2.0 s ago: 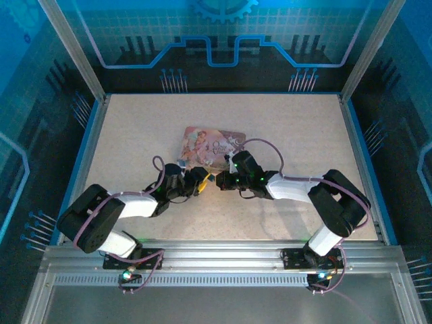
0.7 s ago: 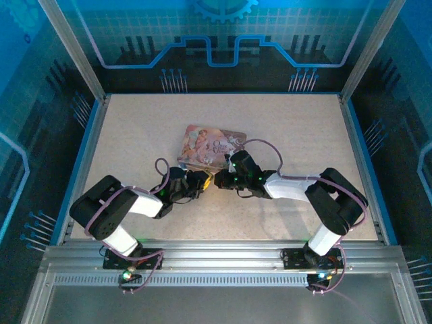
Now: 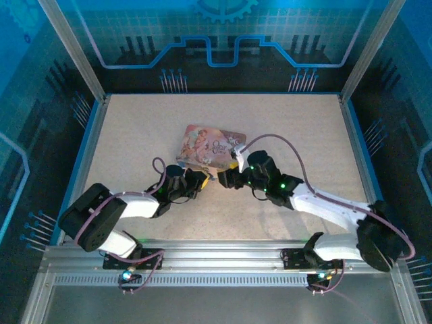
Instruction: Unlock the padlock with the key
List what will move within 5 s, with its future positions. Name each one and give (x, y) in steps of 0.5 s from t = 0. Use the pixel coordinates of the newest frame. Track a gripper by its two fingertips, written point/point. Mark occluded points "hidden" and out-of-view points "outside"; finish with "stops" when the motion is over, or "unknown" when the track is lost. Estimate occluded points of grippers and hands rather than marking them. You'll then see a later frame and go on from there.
robot's left gripper: (207, 178)/(207, 177) (206, 176)/(206, 176) (206, 175)/(206, 175) (206, 175)/(206, 175) (206, 175)/(206, 175) (206, 175)/(206, 174) (207, 173)/(207, 173) (200, 176)/(204, 168) (165, 157)/(177, 143) (174, 130)/(193, 123) (179, 137)/(196, 132)
robot's right gripper: (219, 173)/(230, 166) (220, 194)/(222, 176) (216, 192)/(216, 177) (213, 182)/(215, 173) (213, 180)/(214, 176) (213, 176)/(213, 176) (214, 176)/(214, 176) (216, 179)/(216, 179) stops

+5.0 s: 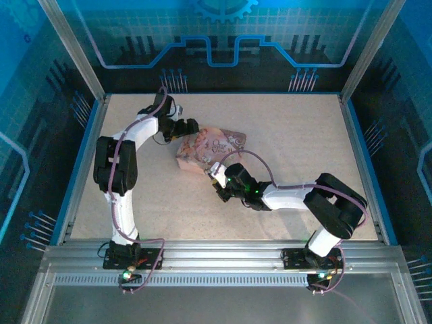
pink illustrated tin box: (211, 149) (203, 154) (200, 161) stops
small blue padlock: (209, 173) (210, 178) (213, 182) (209, 187) (209, 178) (210, 178) (210, 178) (210, 178) (210, 178) (211, 181) (213, 182)
small metal key: hidden hidden (218, 188) (209, 194) (206, 184) (207, 184) (207, 183) (208, 183) (209, 184) (211, 187) (212, 188)
robot's left gripper: (179, 137)/(196, 132) (166, 147)/(183, 139) (160, 161)/(173, 150) (161, 164)/(173, 153) (160, 166)/(172, 155) (161, 166)/(173, 155) stops
robot's right gripper: (215, 182)/(215, 182) (216, 184)/(217, 184) (220, 188)/(220, 188) (221, 187)/(227, 184) (216, 166)/(223, 163) (215, 174)/(222, 171) (210, 172)/(216, 170) (209, 176)/(214, 174) (209, 178)/(214, 176) (212, 181)/(215, 179) (213, 181)/(214, 180)

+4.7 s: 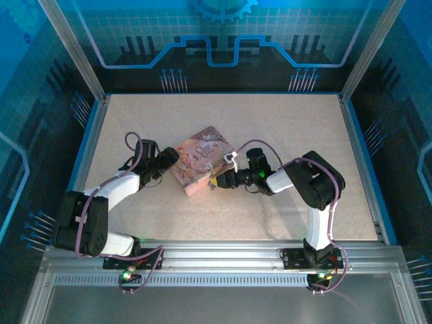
pink illustrated tin box: (202, 160) (201, 160) (200, 159) (199, 158) (197, 157) (195, 156) (191, 158) stops
small blue padlock: (212, 182) (214, 181) (215, 180) (217, 178) (217, 173) (218, 170) (215, 174) stops
small metal key: (211, 189) (213, 188) (215, 187) (217, 185) (216, 180) (216, 177) (213, 181) stops
robot's left gripper: (163, 167)/(175, 156) (163, 167)/(175, 156) (162, 169)/(174, 158) (161, 171)/(173, 160) (161, 171)/(173, 160) (158, 172)/(173, 161) (151, 161)/(170, 153) (192, 151)/(208, 148) (208, 157)/(223, 154) (206, 162)/(221, 160) (205, 162)/(220, 161)
robot's right gripper: (212, 181)/(215, 180) (214, 181)/(215, 180) (215, 180)/(215, 180) (218, 173)/(218, 173) (218, 168)/(218, 168) (218, 166)/(218, 166) (215, 170)/(215, 170) stops

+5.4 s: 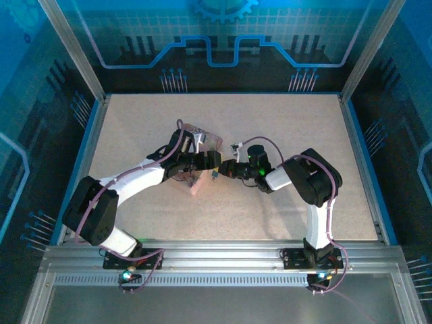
small blue padlock: (215, 173) (219, 167) (224, 161) (230, 161) (239, 186) (239, 201) stops
small metal key: (214, 180) (218, 174) (222, 168) (228, 168) (240, 193) (241, 209) stops
robot's left gripper: (205, 163)/(220, 161) (204, 163)/(219, 162) (203, 164)/(218, 162) (189, 158)/(205, 153) (164, 138)/(182, 132) (160, 142)/(179, 136) (160, 142)/(178, 136) (140, 140)/(163, 136) (137, 153)/(160, 151) (128, 151)/(151, 147) (139, 152)/(160, 151)
robot's right gripper: (215, 167)/(215, 167) (216, 166)/(216, 166) (222, 150)/(222, 150) (231, 151)/(231, 151) (239, 187)/(239, 187) (237, 198)/(237, 198) (235, 192)/(242, 191) (262, 154)/(287, 149) (280, 162)/(304, 159) (273, 158)/(295, 152) (278, 153)/(300, 149)

